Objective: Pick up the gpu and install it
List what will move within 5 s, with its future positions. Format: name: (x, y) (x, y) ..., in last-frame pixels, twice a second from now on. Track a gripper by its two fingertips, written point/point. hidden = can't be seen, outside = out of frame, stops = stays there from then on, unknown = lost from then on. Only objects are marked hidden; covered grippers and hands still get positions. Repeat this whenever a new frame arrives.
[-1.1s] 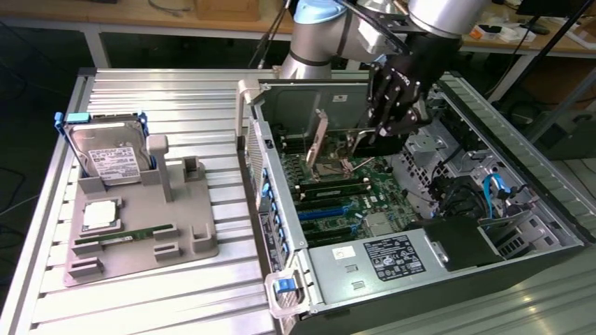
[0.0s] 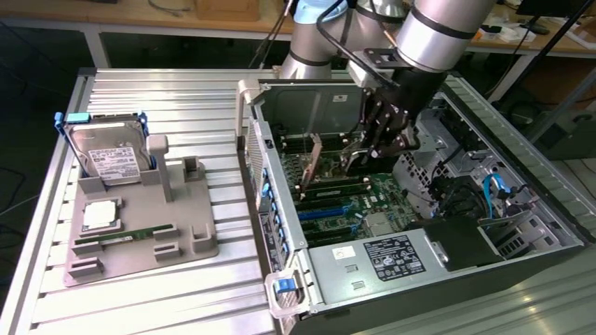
graphics card with metal bracket: (353, 165) (350, 169) (347, 174) (345, 179) (342, 183) (340, 186) (338, 188) (337, 191) (335, 192) stops
gripper: (364, 152)/(368, 160) (358, 156)/(363, 164) (352, 159)/(357, 167) (353, 166)/(358, 174) (351, 170)/(355, 179) (347, 172)/(351, 180) (346, 175)/(350, 184) (346, 178)/(350, 187) (344, 180)/(348, 189) stops

